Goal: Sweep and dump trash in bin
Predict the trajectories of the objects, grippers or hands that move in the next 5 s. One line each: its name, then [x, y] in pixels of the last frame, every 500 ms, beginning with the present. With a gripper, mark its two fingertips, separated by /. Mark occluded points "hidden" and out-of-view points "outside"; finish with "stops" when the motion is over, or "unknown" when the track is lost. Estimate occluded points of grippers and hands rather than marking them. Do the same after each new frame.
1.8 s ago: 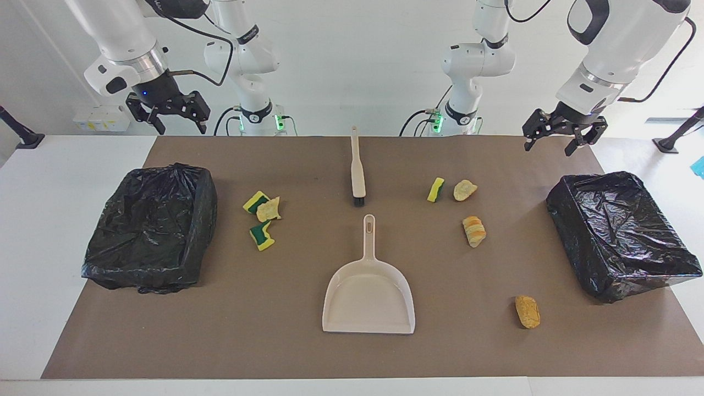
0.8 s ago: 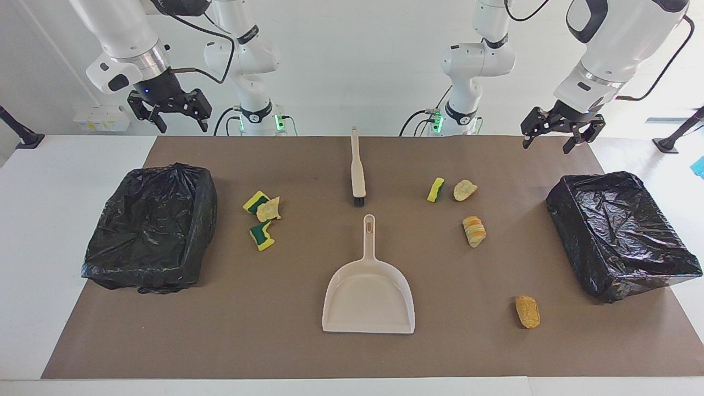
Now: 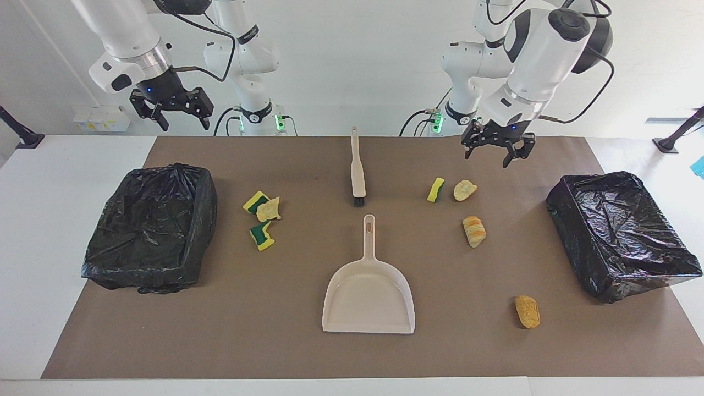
beige dustpan: [368, 290] [368, 290] [368, 290] [368, 290] [368, 290] [368, 290] [368, 291] [366, 292] [353, 287] [350, 250] [362, 210]
beige hand brush with black bristles: [357, 172] [357, 172] [357, 172] [357, 172] [357, 172] hidden hidden hidden [398, 173] [441, 192] [493, 232]
robot's left gripper: [467, 157]/[502, 165] [413, 159]/[445, 166] [376, 159]/[403, 165] [349, 142]/[375, 148] [344, 148]/[369, 154] [344, 152]/[367, 158] [349, 153]/[364, 157] [357, 153]/[364, 154] [379, 150]/[386, 150] [429, 167]/[437, 166] [491, 199]/[500, 199]
robot's right gripper: [168, 128]/[206, 127] [184, 127]/[222, 125] [239, 169]/[275, 166] [311, 209]/[343, 211] [342, 228]/[373, 230] [350, 232]/[381, 233] [359, 239]/[377, 239] [360, 241]/[371, 241] [329, 241]/[340, 237] [303, 209]/[311, 202] [318, 182]/[325, 175]

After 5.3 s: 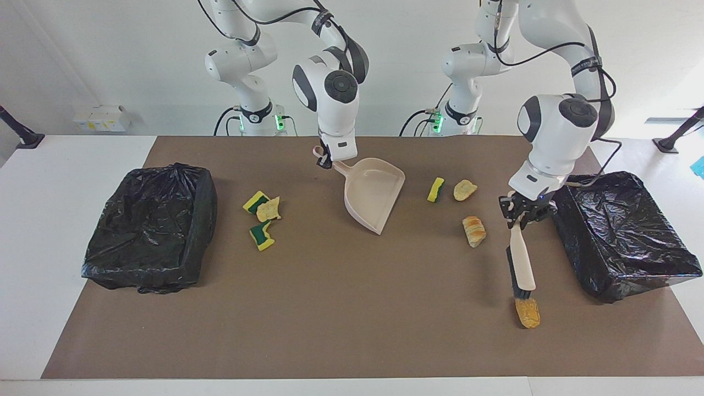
beige dustpan: [371, 190] [376, 188] [380, 188] [385, 188] stops
beige hand brush with black bristles: [520, 260] [539, 303] [538, 309] [534, 311] [527, 265] [557, 296] [575, 322] [565, 309] [545, 285] [511, 255] [465, 213]
striped bread roll: [474, 231] [474, 231] [474, 231] [474, 231] [474, 231] [474, 231] [474, 231] [474, 231] [474, 231] [462, 221] [440, 201]
orange-brown nugget: [527, 311] [527, 311] [525, 310] [523, 308] [545, 297] [549, 303] [552, 308] [545, 299] [528, 279] [496, 249] [451, 210]
robot's left gripper: [512, 228]/[522, 228] [541, 273]/[552, 276] [552, 297]/[562, 302] [547, 272]/[556, 277] [540, 234]/[549, 239] [572, 268]/[583, 272] [597, 295]/[608, 300] [581, 276]/[591, 282] [555, 249]/[564, 254] [506, 211]/[513, 216] [469, 184]/[475, 189]
robot's right gripper: [329, 167]/[334, 159] [334, 171]/[337, 163] [343, 172]/[346, 165] stops

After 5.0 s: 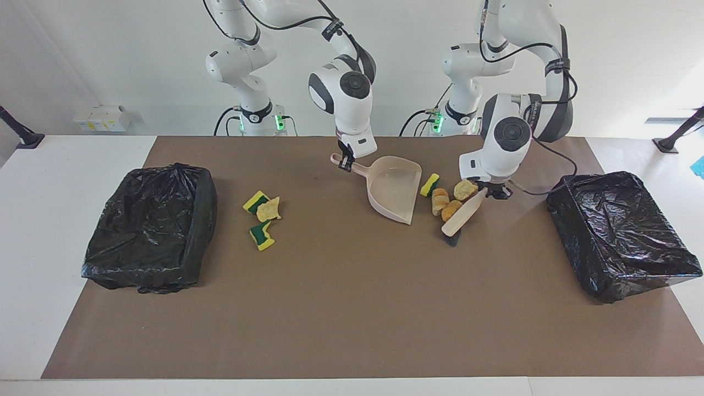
beige hand brush with black bristles: [465, 213] [469, 189] [481, 180] [454, 182] [421, 182] [400, 173] [406, 174] [426, 199] [414, 190] [424, 195] [449, 204]
yellow-green sponge piece: [430, 185] [425, 176] [425, 176] [421, 174] [408, 171] [389, 166] [390, 165] [389, 180] [386, 176] stops
pale yellow chip: [465, 189] [462, 191] [466, 192] [442, 193] [411, 191] [388, 184] [382, 181] [376, 184] stops
striped bread roll: [440, 201] [429, 192] [429, 192] [420, 192] [396, 190] [376, 185] [377, 187] [389, 198] [386, 193] stops
orange-brown nugget: [451, 210] [440, 207] [440, 207] [433, 210] [417, 215] [412, 215] [412, 215] [409, 214] [394, 202] stops
robot's left gripper: [469, 184]/[476, 189] [476, 162]/[485, 164] [475, 156]/[483, 156] [444, 160]/[452, 161] [408, 158]/[416, 160] [402, 143]/[409, 145] [436, 165]/[444, 166] [440, 183]/[447, 187] [415, 157]/[422, 160] [428, 171]/[436, 173] [440, 180]/[448, 180]

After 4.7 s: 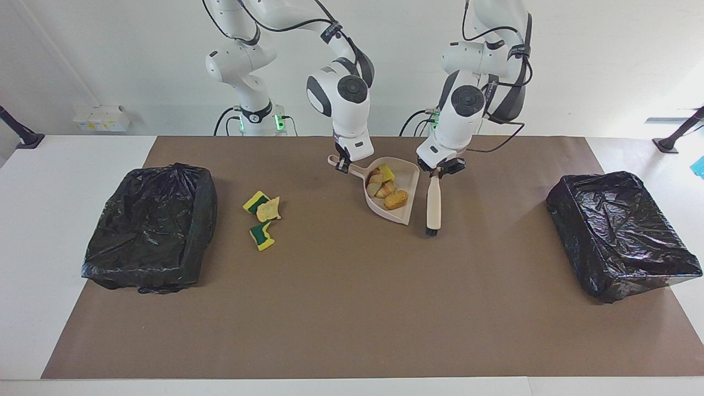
beige dustpan: [387, 186] [387, 188] [392, 199] [372, 226] [327, 230] [275, 222] [205, 202] [138, 183] [122, 172] [115, 167] [119, 163]
beige hand brush with black bristles: [433, 201] [458, 205] [460, 206] [454, 202] [409, 183] [392, 174] stops
yellow-green sponge piece: [386, 173] [386, 174] [391, 185] [373, 211] [329, 213] [279, 204] [213, 185] [150, 167] [150, 163] [158, 183] [156, 200]
pale yellow chip: [374, 185] [374, 187] [378, 195] [356, 219] [310, 225] [257, 218] [188, 197] [123, 176] [126, 175] [157, 198] [177, 215]
striped bread roll: [385, 189] [386, 190] [389, 201] [368, 227] [323, 232] [273, 223] [205, 204] [139, 185] [142, 183] [169, 205] [187, 220]
orange-brown nugget: [396, 199] [395, 201] [397, 212] [375, 240] [332, 245] [281, 236] [210, 218] [141, 200] [146, 204] [160, 219] [160, 222]
robot's left gripper: [431, 176]/[439, 177] [450, 179]/[458, 179] [452, 177]/[460, 177] [445, 175]/[454, 175] [395, 158]/[403, 158] [383, 153]/[390, 152] [377, 154]/[394, 153] [393, 162]/[421, 159] [439, 175]/[470, 177] [491, 164]/[524, 167] [508, 155]/[543, 158]
robot's right gripper: [345, 172]/[348, 165] [345, 172]/[348, 165] [349, 185]/[353, 178] [326, 202]/[332, 195] [271, 208]/[277, 199] [194, 200]/[201, 191] [114, 176]/[123, 167] [78, 150]/[87, 142] [52, 136]/[61, 127] [50, 132]/[58, 123] [39, 125]/[48, 116]

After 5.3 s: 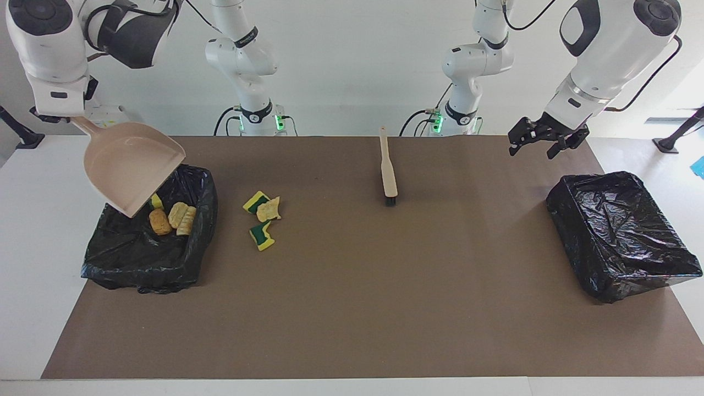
beige dustpan: [129, 163] [189, 189] [256, 217] [301, 258] [328, 271] [359, 267] [393, 258] stops
robot's left gripper: [514, 153]/[549, 155] [521, 153]/[557, 155] [526, 150]/[562, 151] [530, 149]/[567, 151] stops
robot's right gripper: [64, 119]/[75, 111] [149, 136]/[161, 131] [234, 159]/[246, 156] [289, 207]/[300, 205] [311, 212]/[322, 211] [369, 215]/[380, 214] [384, 209]/[394, 208] [387, 213]/[397, 212] [387, 213]/[397, 212] [387, 213]/[397, 212] [374, 216]/[398, 214]

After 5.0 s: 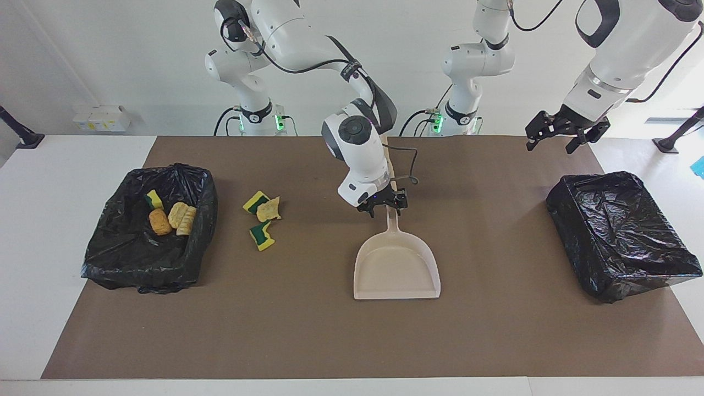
beige hand brush with black bristles: [388, 172] [388, 172] [388, 172] [388, 172] [388, 172] [388, 172] [382, 170] [358, 166] [307, 184] [240, 207] [239, 200]
robot's right gripper: [375, 216]/[398, 214] [326, 185]/[359, 185] [342, 143]/[374, 140] [368, 139]/[396, 138] [375, 146]/[401, 146] [377, 148]/[393, 149] [383, 147]/[391, 147] [356, 134]/[364, 135] [308, 153]/[317, 154] [246, 171]/[255, 173] [246, 162]/[254, 164]

